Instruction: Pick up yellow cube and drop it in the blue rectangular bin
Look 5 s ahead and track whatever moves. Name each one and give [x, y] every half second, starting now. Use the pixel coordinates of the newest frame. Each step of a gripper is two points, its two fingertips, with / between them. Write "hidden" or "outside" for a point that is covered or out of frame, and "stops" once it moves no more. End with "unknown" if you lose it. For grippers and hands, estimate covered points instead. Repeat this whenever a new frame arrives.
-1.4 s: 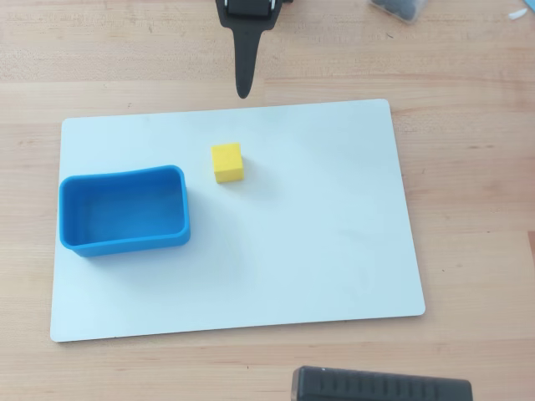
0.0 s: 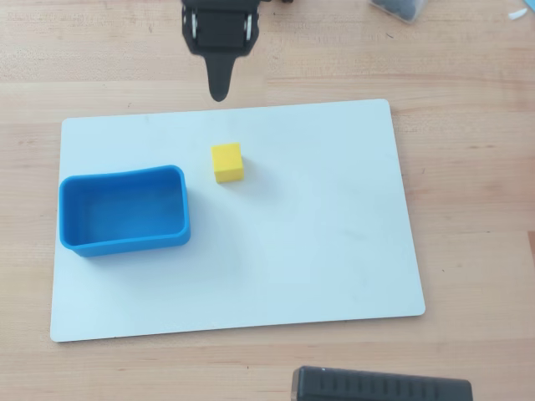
yellow cube: [227, 163] [227, 163] [227, 163] [227, 163] [227, 163] [227, 163] [227, 158] [227, 153] [211, 149] [149, 164] [111, 180]
gripper: [218, 105]/[218, 105] [217, 130]/[217, 130] [218, 145]/[218, 145] [214, 158]/[214, 158] [225, 156]/[226, 144] [228, 148]/[230, 114] [234, 156]/[235, 123] [238, 161]/[238, 144] [234, 148]/[235, 130] [166, 164]/[172, 147] [118, 193]/[128, 176]

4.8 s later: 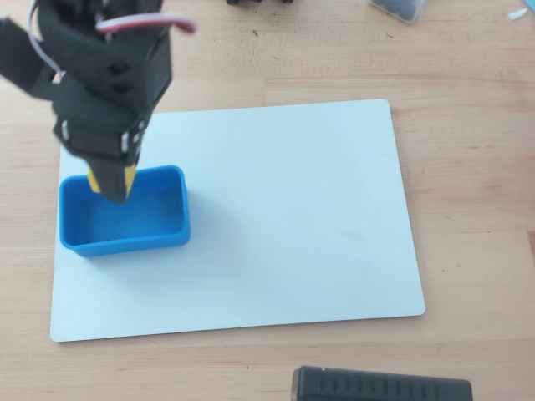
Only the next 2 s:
yellow cube: [112, 174] [109, 192] [117, 222] stops
gripper: [125, 183]/[134, 166] [121, 197]/[130, 180] [136, 203]/[148, 180] [261, 147]/[263, 138] unknown

